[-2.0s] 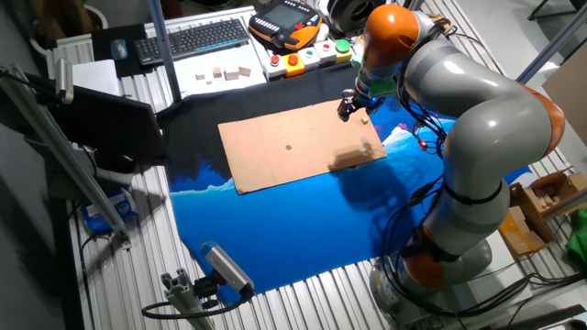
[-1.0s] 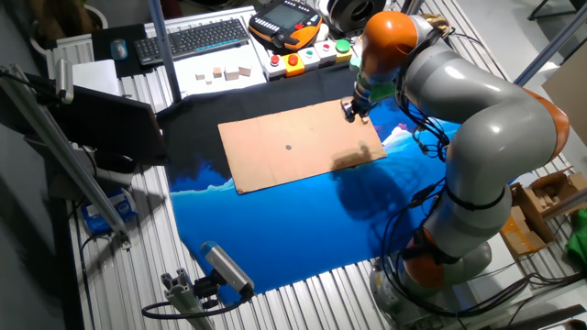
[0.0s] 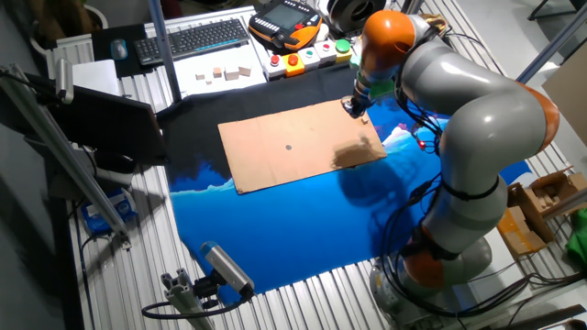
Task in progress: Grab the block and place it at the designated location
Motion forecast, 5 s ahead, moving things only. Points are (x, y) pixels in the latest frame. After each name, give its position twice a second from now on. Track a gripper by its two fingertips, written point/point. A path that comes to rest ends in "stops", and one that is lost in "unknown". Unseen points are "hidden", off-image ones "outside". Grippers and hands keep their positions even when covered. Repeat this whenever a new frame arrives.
gripper: (354, 115)/(354, 115) (354, 119)/(354, 119) (354, 122)/(354, 122) (361, 125)/(361, 125) (364, 125)/(364, 125) (365, 123)/(365, 123) (363, 121)/(363, 121) (363, 121)/(363, 121) (364, 119)/(364, 119) (363, 116)/(364, 116) (358, 117)/(368, 114)

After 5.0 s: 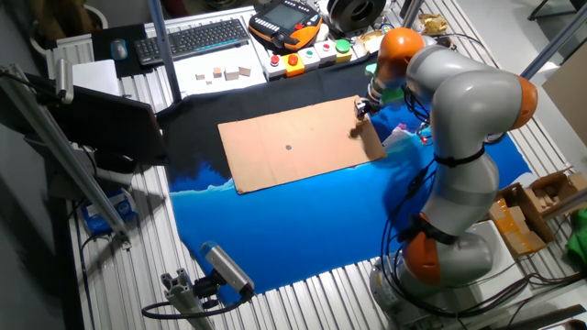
small wooden block: (365, 120) (365, 120) (365, 120) (365, 120) (364, 120) (361, 120) (354, 121) (345, 123) (340, 124) stops
gripper: (358, 117)/(368, 114) (358, 118)/(368, 115) (358, 120)/(368, 117) (358, 121)/(368, 118) (359, 122)/(365, 119) (359, 121)/(364, 119) (352, 121)/(356, 119) (344, 122)/(349, 120) (340, 122)/(344, 121) stops

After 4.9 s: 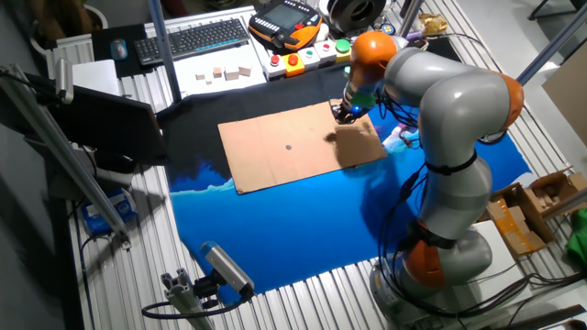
small wooden block: (339, 123) (337, 125) (327, 126) (318, 131) (309, 135) (305, 138) (306, 137) (306, 138) (295, 138) (291, 143) (290, 144)
gripper: (339, 121)/(344, 121) (335, 122)/(340, 123) (325, 122)/(330, 124) (312, 127)/(317, 129) (304, 132)/(309, 133) (300, 134)/(305, 136) (301, 133)/(306, 135) (301, 133)/(305, 135) (291, 134)/(296, 135) (287, 140)/(292, 141) (287, 141)/(292, 143)

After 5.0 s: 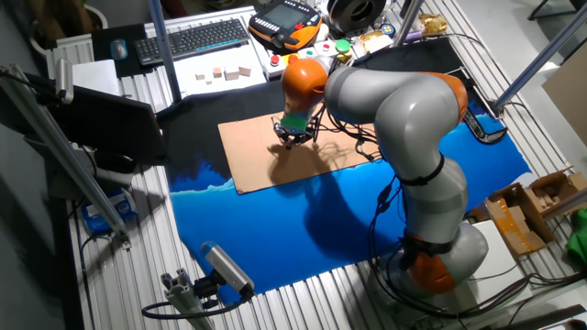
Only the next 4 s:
gripper: (287, 141)/(292, 143) (285, 143)/(290, 144) (285, 143)/(290, 145) (285, 144)/(290, 145) (283, 143)/(292, 145) (284, 143)/(294, 145) (288, 140)/(297, 143) (300, 133)/(303, 134) (310, 127)/(310, 127)

